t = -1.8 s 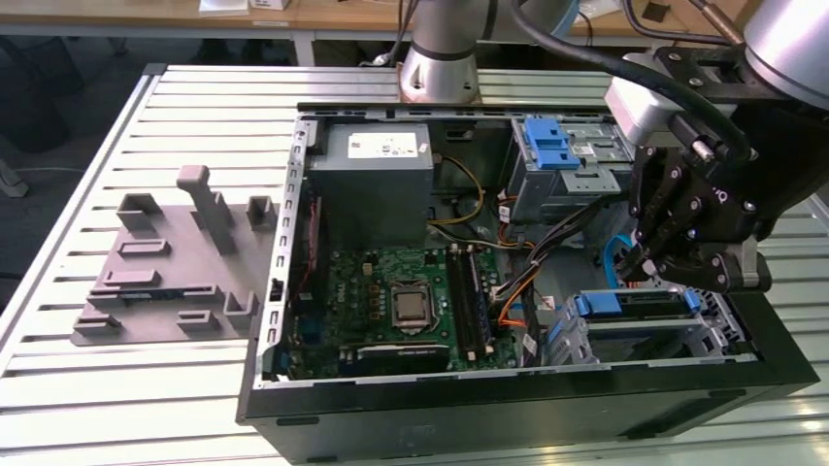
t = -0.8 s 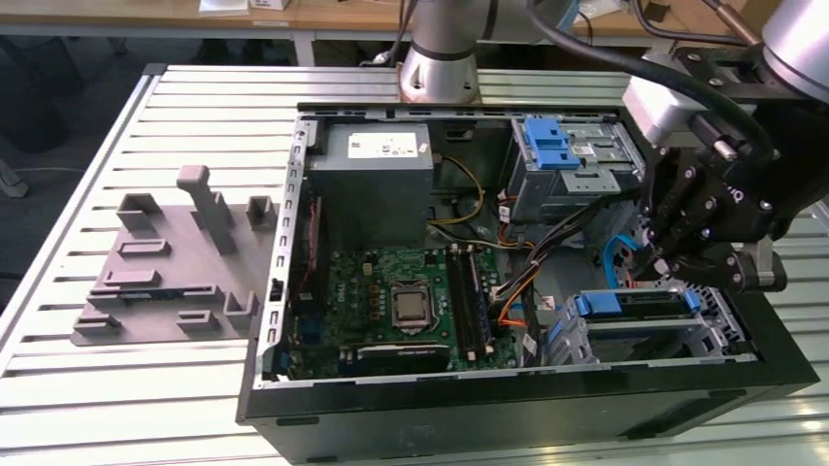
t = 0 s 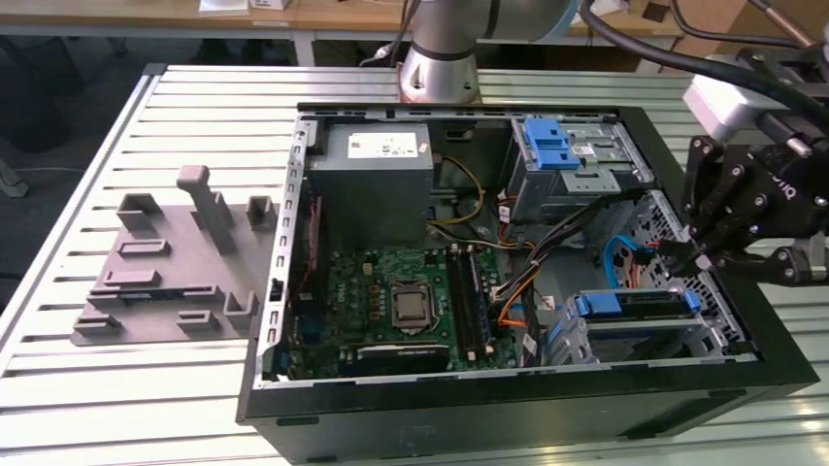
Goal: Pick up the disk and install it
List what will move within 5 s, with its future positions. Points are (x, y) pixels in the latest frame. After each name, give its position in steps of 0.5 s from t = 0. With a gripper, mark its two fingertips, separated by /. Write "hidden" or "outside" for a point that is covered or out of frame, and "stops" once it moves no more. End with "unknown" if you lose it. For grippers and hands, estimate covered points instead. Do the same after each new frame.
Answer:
gripper: (683, 267)/(683, 268) (696, 263)/(696, 264) (691, 257)/(692, 258) (686, 246)/(686, 247) (684, 243)/(685, 244) (681, 241)/(682, 242) (676, 237)/(679, 244) (670, 233)/(676, 247) stops

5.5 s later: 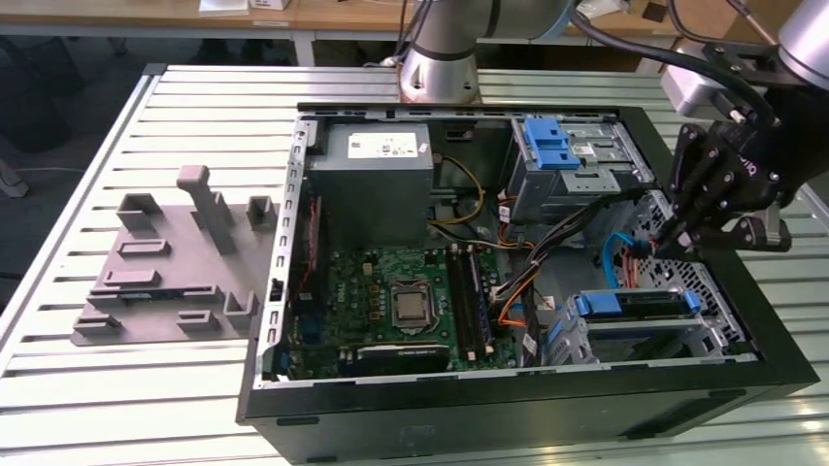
gripper: (668, 243)/(670, 248) (669, 249)/(671, 254) (671, 255)/(674, 260) (674, 261)/(677, 267) (677, 267)/(680, 273) (670, 270)/(673, 276) (666, 269)/(669, 275) (667, 275)/(670, 281) stops

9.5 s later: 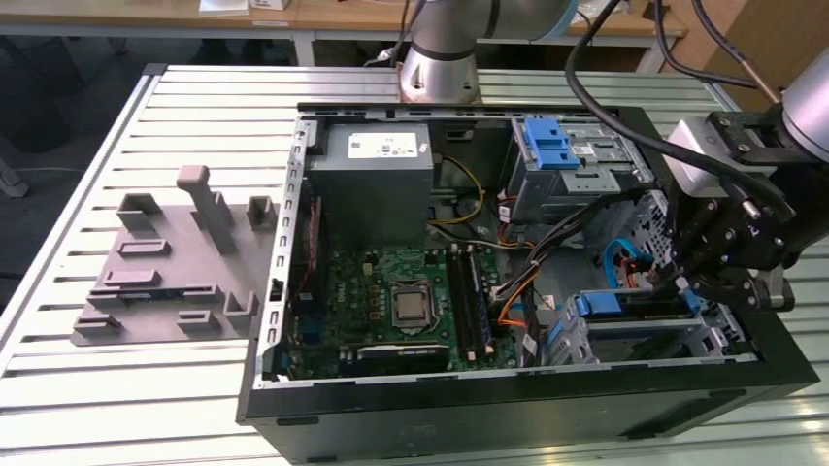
gripper: (664, 280)/(669, 289) (667, 284)/(667, 285) (667, 284)/(667, 284) (667, 284)/(667, 284) (665, 284)/(666, 284) (658, 284)/(658, 285) (656, 282)/(657, 283) (662, 275)/(662, 275) (660, 269)/(661, 270) (659, 262)/(659, 263) (660, 257)/(660, 257)

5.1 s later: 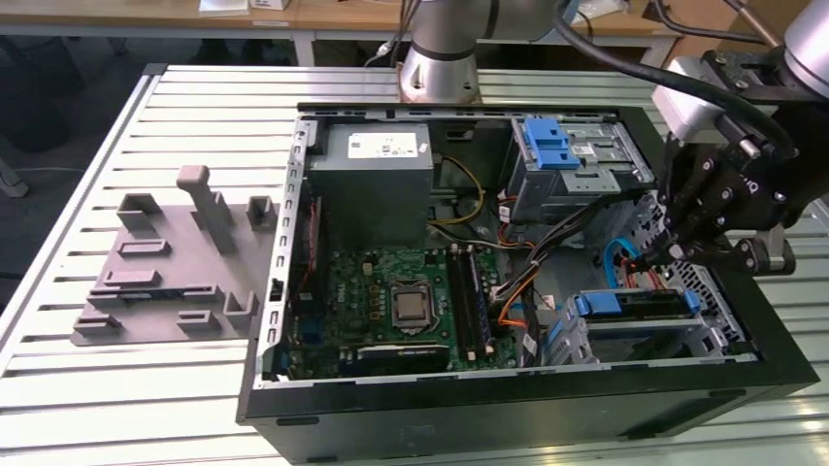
gripper: (660, 256)/(660, 257) (652, 247)/(655, 255) (642, 245)/(649, 260) (639, 250)/(646, 265) (641, 256)/(645, 263) (641, 257)/(644, 263) (641, 264)/(644, 270) (642, 270)/(645, 276) (642, 273)/(644, 279) stops

